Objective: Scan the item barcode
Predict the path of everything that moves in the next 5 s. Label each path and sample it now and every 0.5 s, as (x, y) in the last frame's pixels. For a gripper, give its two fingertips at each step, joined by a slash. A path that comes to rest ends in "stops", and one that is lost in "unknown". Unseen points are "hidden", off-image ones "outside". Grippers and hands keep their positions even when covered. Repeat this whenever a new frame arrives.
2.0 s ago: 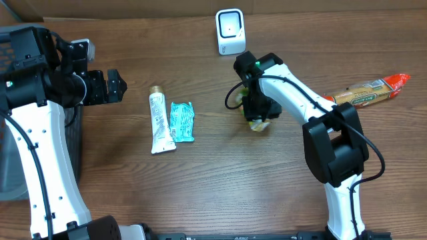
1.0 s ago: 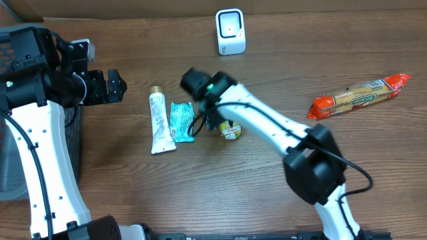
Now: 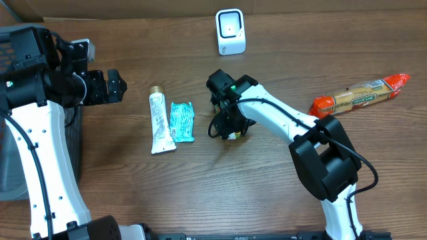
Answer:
green and yellow pouch: (227, 118) (228, 117) (228, 117) (222, 107) (228, 66) (239, 29) hidden hidden (234, 10) (239, 11) (243, 12)
robot's right gripper: (224, 136)/(242, 126) (223, 133)/(241, 122) (231, 132)/(236, 129) (223, 122)/(227, 120) (230, 71)/(233, 71) (239, 58)/(243, 57) (246, 16)/(249, 14) (245, 10)/(248, 7) (249, 23)/(251, 20) (252, 20)/(254, 17) (258, 19)/(259, 16)

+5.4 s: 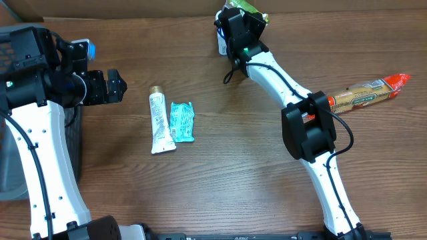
green and yellow pouch: (246, 13) (241, 31) (262, 39) (333, 71) (346, 104) (353, 123) stops
teal wipes packet: (181, 122) (181, 122) (181, 122) (181, 122) (181, 122) (181, 122) (181, 122) (181, 122) (181, 122) (194, 117) (217, 104)
robot's right gripper: (258, 20)/(260, 17) (246, 43)/(248, 39) (275, 66)/(278, 65) (340, 85)/(343, 88) (347, 109)/(349, 116) (334, 77)/(351, 94) (229, 73)/(256, 79) (186, 104)/(209, 102) (181, 111)/(196, 107) (191, 112)/(192, 112) (236, 87)/(236, 87)

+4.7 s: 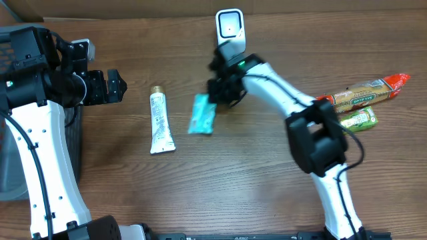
teal wipes packet: (203, 114) (221, 105) (217, 121) (217, 121) (218, 123) (219, 125) (220, 125) (220, 125) (216, 129) (210, 130) (206, 124)
robot's right gripper: (210, 102)/(210, 102) (227, 102)/(235, 105) (226, 109)/(250, 104) (200, 105)/(213, 94) (197, 106)/(199, 105) (227, 101)/(229, 101) (242, 88)/(266, 86) (228, 108)/(245, 104) (217, 115)/(231, 115) (218, 123)/(224, 124) (217, 117)/(217, 117)

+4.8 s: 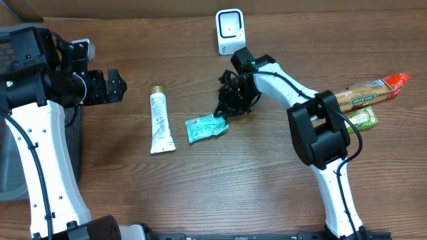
teal wipes packet: (206, 127) (205, 120) (207, 99) (215, 78) (222, 60) hidden (240, 4) (239, 8) (238, 13) (237, 14) (237, 20)
robot's right gripper: (217, 118)/(217, 118) (214, 107)/(214, 107) (211, 93)/(211, 93) (233, 53)/(233, 53) (237, 52)/(237, 52) (242, 3)/(242, 3) outside (238, 2)/(238, 2) (236, 10)/(236, 10) stops

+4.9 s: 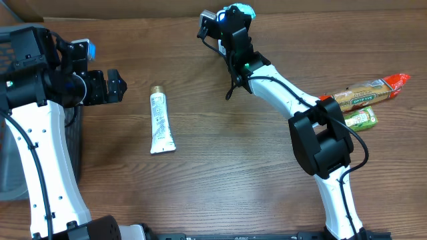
teal wipes packet: (237, 14) (235, 45) (234, 76) (268, 92) (353, 86) (362, 105) (364, 103) stops
white tube with gold cap: (160, 121) (160, 121) (160, 121) (160, 121) (160, 121) (160, 121) (160, 121) (160, 121) (160, 121) (159, 123) (212, 86)
robot's right gripper: (235, 10)/(235, 10) (231, 22)/(231, 22) (215, 58)/(215, 58) (289, 68)/(289, 68) (377, 89)/(377, 89) (362, 90)/(383, 112) (285, 48)/(313, 60) (174, 101)/(198, 95) (154, 126)/(174, 118) (157, 130)/(158, 129) (216, 90)/(217, 90)

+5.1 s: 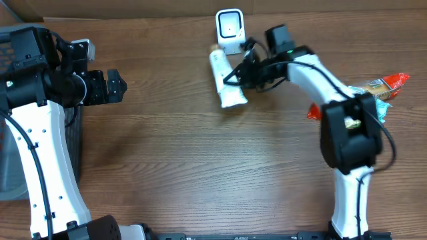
white tube with gold cap: (225, 77) (229, 51) (232, 41) (238, 31) (239, 15) (240, 12) (242, 17) (247, 16) (291, 7) (343, 83) (356, 107)
robot's right gripper: (224, 84)/(225, 84) (231, 62)/(232, 61) (234, 53)/(235, 52) (238, 42)/(240, 42) (246, 5)/(247, 5) (247, 30)/(247, 30) (252, 24)/(253, 23) (247, 21)/(248, 21) (283, 25)/(283, 24) (359, 87)/(362, 91) (353, 90)/(356, 107)

